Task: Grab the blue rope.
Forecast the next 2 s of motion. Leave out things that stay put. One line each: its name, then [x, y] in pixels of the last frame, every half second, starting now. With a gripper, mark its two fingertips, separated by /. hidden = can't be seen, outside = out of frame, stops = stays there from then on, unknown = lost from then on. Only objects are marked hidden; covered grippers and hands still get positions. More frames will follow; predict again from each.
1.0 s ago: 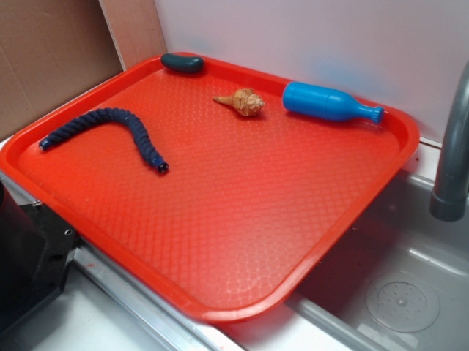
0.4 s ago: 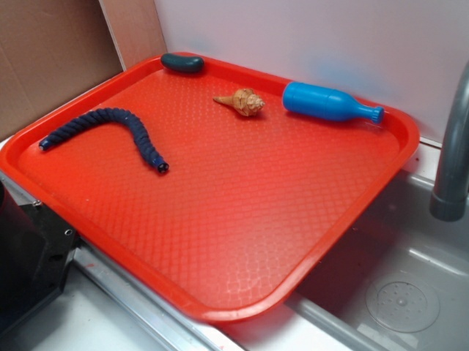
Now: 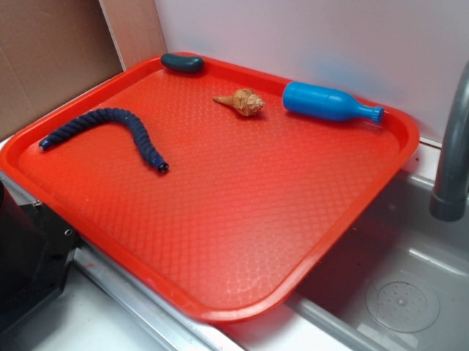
robot's right gripper: outside [22, 40]/[84, 16] [76, 87]/[125, 64] [115, 112]/[156, 95] [124, 112]/[146, 103]

